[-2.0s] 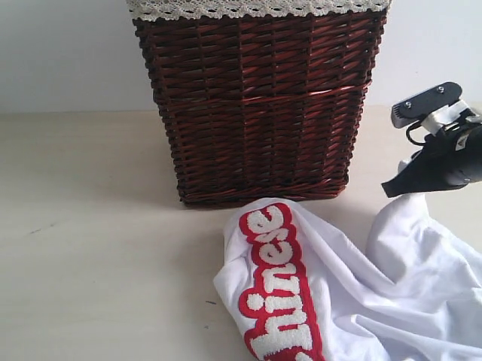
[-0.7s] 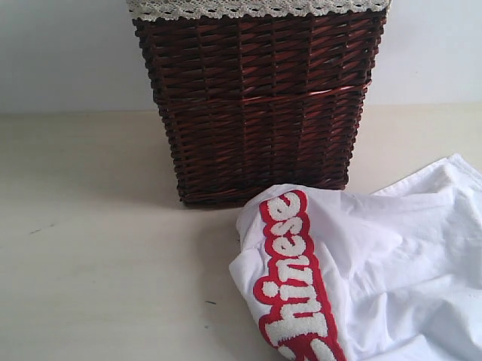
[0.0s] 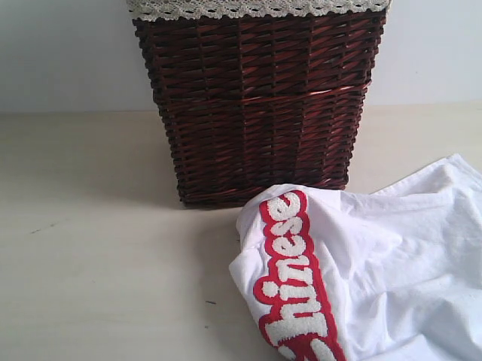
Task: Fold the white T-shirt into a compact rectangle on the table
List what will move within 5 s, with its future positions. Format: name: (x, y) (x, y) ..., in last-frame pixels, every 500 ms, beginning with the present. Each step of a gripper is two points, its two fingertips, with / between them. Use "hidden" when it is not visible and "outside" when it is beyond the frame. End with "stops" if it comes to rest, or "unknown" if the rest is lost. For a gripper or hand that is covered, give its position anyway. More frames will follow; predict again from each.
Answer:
robot's left gripper: outside outside outside outside outside outside outside outside outside (170, 198)/(170, 199) (224, 281)/(233, 306)

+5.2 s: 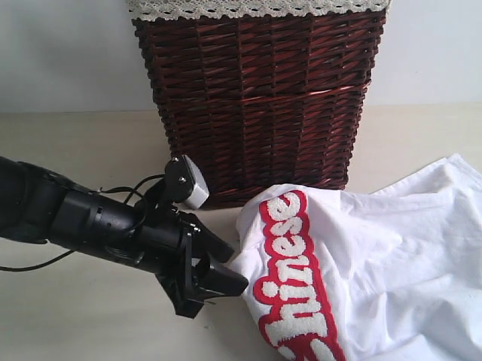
white T-shirt with red lettering: (369, 271) (369, 271) (369, 271) (367, 271) (358, 272) (354, 273) stops
robot's left gripper: (232, 256)/(245, 290) (251, 273)/(251, 273) (235, 256)/(245, 290) (241, 259)/(241, 261) (244, 242)/(244, 244) (252, 194)/(268, 229) (244, 342)/outside outside outside outside outside

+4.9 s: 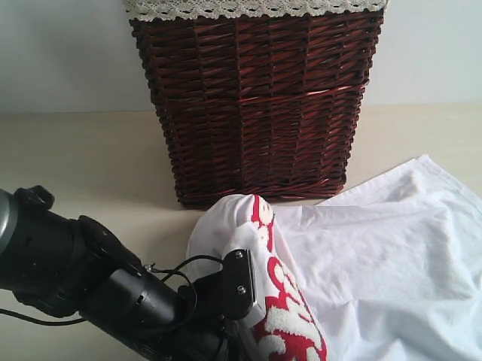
white T-shirt with red lettering: (354, 273) (346, 277) (341, 285) (336, 293) (335, 295) (335, 295) (335, 295) (337, 295) (341, 297) stops
dark wicker basket with lace trim: (258, 96) (258, 96) (258, 96) (258, 96) (258, 96) (258, 96) (258, 96) (258, 96) (258, 96) (246, 92) (227, 85)
robot's left gripper: outside outside outside outside (275, 249)/(275, 250) (310, 271)/(310, 272) (330, 309)/(331, 310) (357, 324)/(357, 325) (477, 277)/(477, 278) (256, 110)/(256, 110) (257, 190)/(257, 191)

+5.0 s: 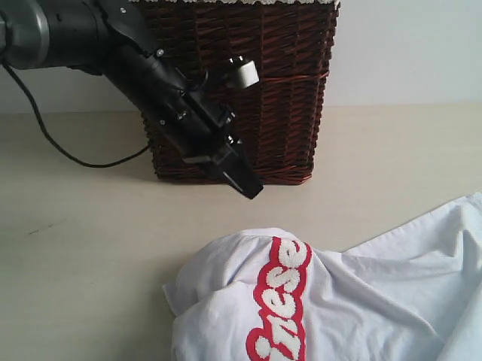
white T-shirt with red lettering: (343, 298) (343, 298) (341, 298) (327, 291) (319, 287) (336, 303) stops
robot's left gripper: (257, 190)/(257, 191) (213, 234)/(213, 235) (213, 257)/(216, 285) (195, 216)/(195, 218) (183, 144)/(183, 145) (165, 345)/(163, 349) (166, 328)/outside (192, 207)/(188, 247) (191, 240)/(186, 279) (176, 305)/(176, 306) (158, 343)/(152, 354)

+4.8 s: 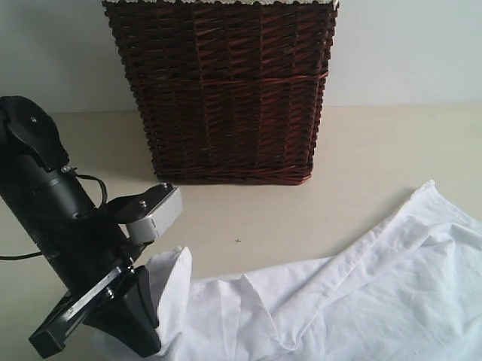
white T-shirt with red lettering: (336, 304) (336, 304) (334, 303) (314, 291) (296, 281) (296, 281) (297, 281) (274, 280) (233, 279) (224, 278) (223, 278)
robot's left gripper: (156, 347)/(155, 348) (170, 306)/(159, 342) (182, 286)/(180, 307) (184, 177)/(184, 178) (164, 156)/(168, 166) (154, 125)/(177, 144) (190, 270)/(190, 271) (143, 272)/(143, 272) (58, 274)/(58, 275) (79, 129)/(83, 133) (132, 172)/(133, 172)

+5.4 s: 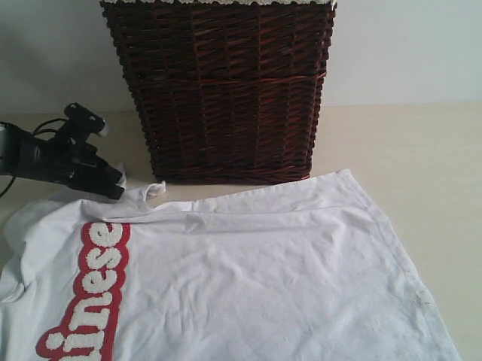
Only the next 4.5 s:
white T-shirt with red lettering: (222, 278) (218, 275) (216, 273) (216, 273) (227, 273) (243, 274) (244, 274) stops
robot's left gripper: (119, 179)/(120, 179) (86, 162)/(87, 162) (82, 103)/(82, 103) (156, 265)/(156, 266) (206, 331)/(206, 332) (246, 307)/(246, 307) (164, 242)/(164, 243) (76, 329)/(76, 330) outside outside

